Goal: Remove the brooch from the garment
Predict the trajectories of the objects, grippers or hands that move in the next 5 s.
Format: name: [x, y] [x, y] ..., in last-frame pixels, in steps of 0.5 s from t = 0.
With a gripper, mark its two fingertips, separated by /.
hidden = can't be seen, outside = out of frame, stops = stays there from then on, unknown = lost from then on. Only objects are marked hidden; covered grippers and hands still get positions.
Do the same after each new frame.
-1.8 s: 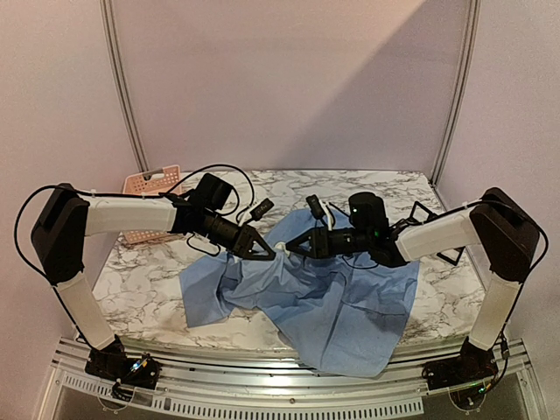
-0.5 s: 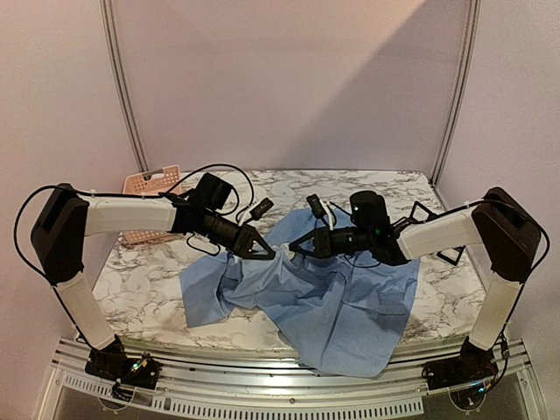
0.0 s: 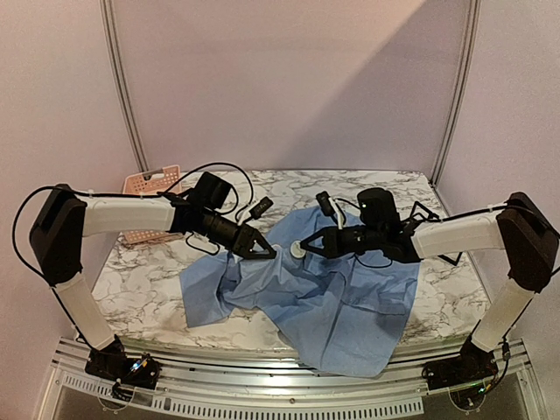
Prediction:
round white-backed brooch: [297, 249] [295, 236] [293, 222] [290, 210] [290, 213] [289, 215] [289, 216] [286, 213] stops
robot's left gripper: [271, 255]/[275, 256] [264, 198]/[275, 205] [274, 216]/[278, 218] [279, 216]/[280, 218] [281, 217]/[282, 218] [282, 218]/[282, 218] [282, 219]/[282, 219] [279, 214]/[279, 215] stops
robot's right gripper: [302, 245]/[302, 245] [304, 212]/[304, 212] [299, 202]/[299, 202] [297, 205]/[297, 205] [296, 208]/[296, 208] [294, 211]/[294, 211] [293, 212]/[293, 212] [293, 209]/[293, 208] [290, 214]/[290, 213] stops

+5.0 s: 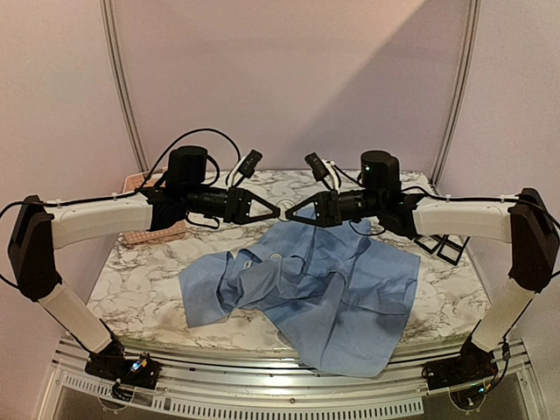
robot's right gripper: [286, 216]/[287, 216] [285, 215]/[285, 215] [284, 217]/[284, 217] [284, 215]/[284, 215] [285, 215]/[285, 215] [287, 214]/[287, 214] [289, 214]/[289, 214] [291, 214]/[291, 214] [299, 210]/[300, 210] [296, 206]/[297, 207] [288, 216]/[289, 216]

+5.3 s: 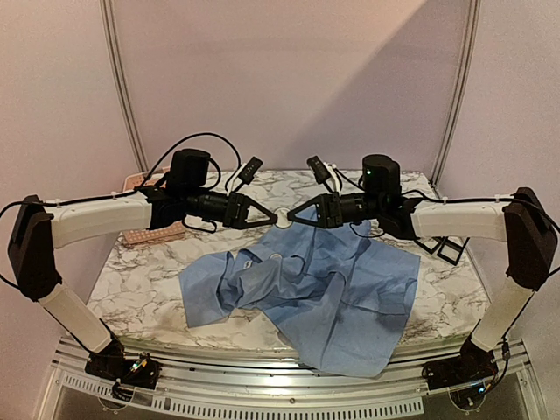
round white-backed brooch: [283, 218] [302, 202] hidden hidden hidden hidden hidden hidden [430, 240] stops
robot's left gripper: [276, 220]/[276, 220] [254, 206]/[265, 207] [226, 188]/[241, 186] [223, 192]/[240, 189] [223, 193]/[240, 190] [223, 193]/[240, 190] [224, 195]/[241, 191] [224, 195]/[241, 192] [229, 202]/[247, 199] [231, 242]/[251, 237] [220, 277]/[239, 270]
robot's right gripper: [288, 217]/[288, 217] [308, 200]/[308, 200] [394, 210]/[394, 210] [426, 232]/[426, 232] [434, 235]/[434, 235] [434, 234]/[434, 233] [433, 236]/[434, 235] [423, 236]/[431, 234] [409, 217]/[427, 216] [365, 207]/[384, 212] [350, 221]/[367, 228]

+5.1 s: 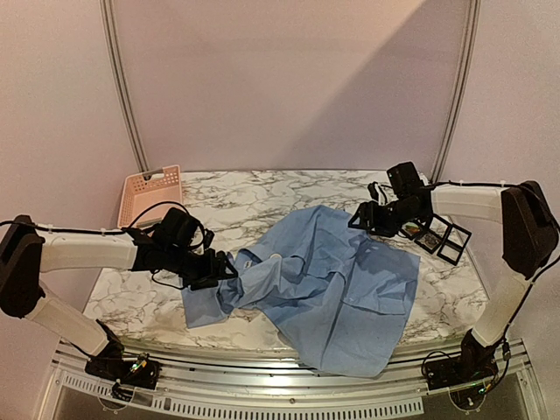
round orange portrait brooch: [276, 257] [276, 255] [275, 245] [274, 234] [273, 223] [273, 231] [273, 232] [268, 240] [267, 242] [267, 242] hidden
blue shirt: [315, 287] [315, 285] [314, 278] [313, 270] [311, 263] [311, 265] [311, 265] [309, 268] stops
robot's left gripper: [219, 283]/[237, 275] [230, 283]/[244, 276] [243, 282]/[245, 281] [238, 244]/[238, 244] [234, 203]/[235, 203] [218, 187]/[240, 183] [256, 230]/[275, 225] [246, 274]/[266, 271] [236, 222]/[258, 219] [224, 237]/[245, 234] [218, 251]/[240, 250]
robot's right gripper: [349, 225]/[366, 231] [349, 231]/[367, 236] [352, 236]/[360, 239] [360, 216]/[360, 216] [367, 198]/[368, 198] [346, 196]/[365, 197] [314, 216]/[329, 216] [325, 253]/[341, 254] [298, 227]/[315, 224] [264, 235]/[278, 227] [260, 244]/[272, 232]

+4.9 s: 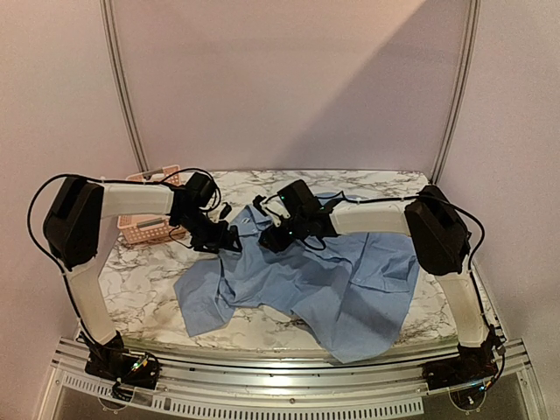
robot's left gripper: [218, 251]/[240, 250] [220, 252]/[235, 252] [221, 252]/[236, 252] [222, 252]/[237, 251] [222, 251]/[237, 251] [225, 240]/[240, 239] [225, 240]/[240, 239] [225, 240]/[240, 239] [225, 240]/[240, 239] [225, 235]/[239, 234] [231, 225]/[246, 223]
robot's right gripper: [260, 243]/[272, 232] [257, 252]/[268, 240] [259, 246]/[269, 235] [259, 246]/[270, 231] [261, 245]/[268, 236] [271, 231]/[284, 224] [256, 236]/[267, 225] [261, 250]/[269, 239] [262, 244]/[266, 239] [266, 233]/[267, 233] [270, 230]/[271, 230]

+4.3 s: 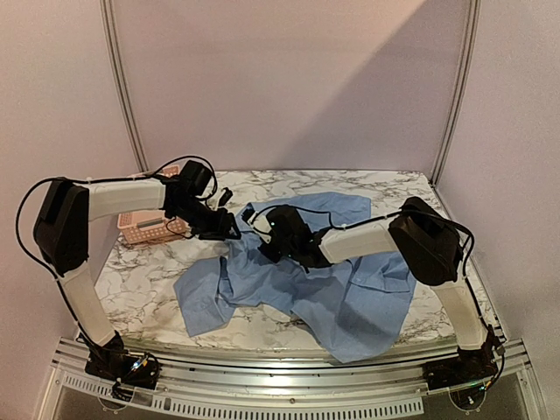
round orange portrait brooch: hidden hidden hidden [263, 228] [265, 224] [266, 220] [267, 218] [268, 216] [266, 218] stops
robot's left gripper: [225, 238]/[239, 237] [228, 229]/[242, 228] [237, 227]/[251, 225] [245, 229]/[258, 226] [254, 230]/[261, 226] [259, 227]/[262, 225] [260, 225]/[263, 223] [263, 223]/[263, 222] [261, 228]/[262, 227] stops
robot's right gripper: [265, 235]/[265, 234] [269, 235]/[269, 235] [266, 225]/[267, 225] [265, 223]/[266, 223] [265, 216]/[266, 216] [270, 212]/[270, 212] [269, 210]/[269, 210] [270, 209]/[270, 209] [271, 212]/[276, 212] [268, 217]/[273, 217] [267, 223]/[270, 224]

